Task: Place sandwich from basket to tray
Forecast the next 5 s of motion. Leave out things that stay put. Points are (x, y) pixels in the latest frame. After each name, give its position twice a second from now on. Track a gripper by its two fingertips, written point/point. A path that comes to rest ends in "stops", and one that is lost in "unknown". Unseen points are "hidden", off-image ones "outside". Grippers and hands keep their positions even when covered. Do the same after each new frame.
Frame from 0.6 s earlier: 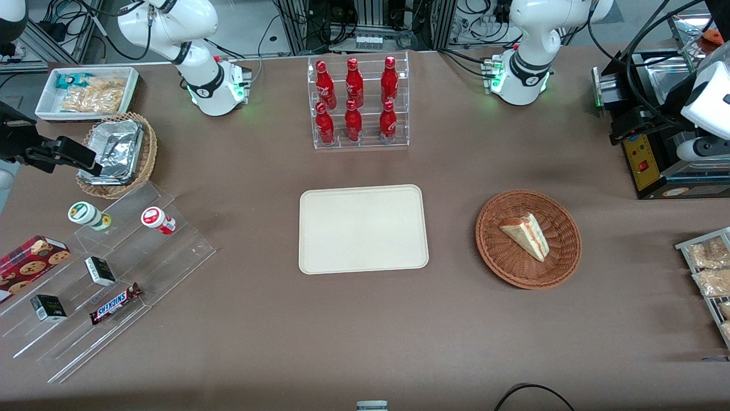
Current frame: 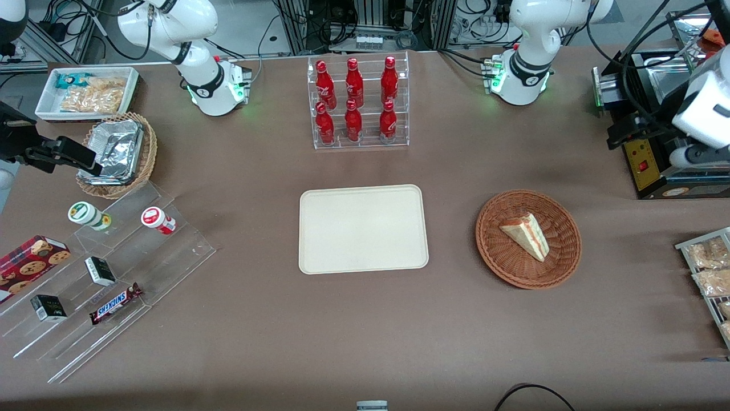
wrapped triangular sandwich: (526, 235) (526, 235) (526, 235) (526, 235) (526, 236) (527, 235) (503, 225) (428, 222) (360, 221) stops
gripper: (610, 146)/(657, 140) (548, 211)/(582, 198) (526, 226)/(545, 203) (516, 234)/(534, 211) (514, 238)/(530, 219) (530, 230)/(535, 225) (496, 213)/(501, 210) (386, 204)/(392, 203) (355, 206)/(360, 205) (356, 213)/(361, 213) (357, 215)/(367, 215)

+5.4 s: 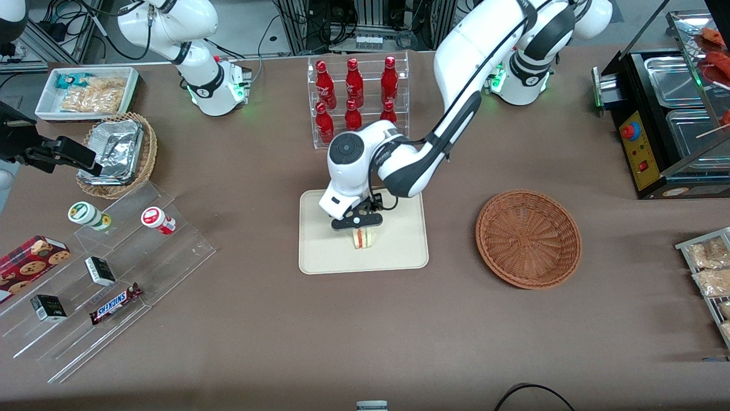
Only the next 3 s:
gripper: (343, 218)/(370, 214) (366, 215)/(399, 199) (468, 212)/(498, 184) (558, 189)/(597, 167) (596, 168)/(639, 153) (608, 141)/(654, 133) (607, 131)/(656, 123)

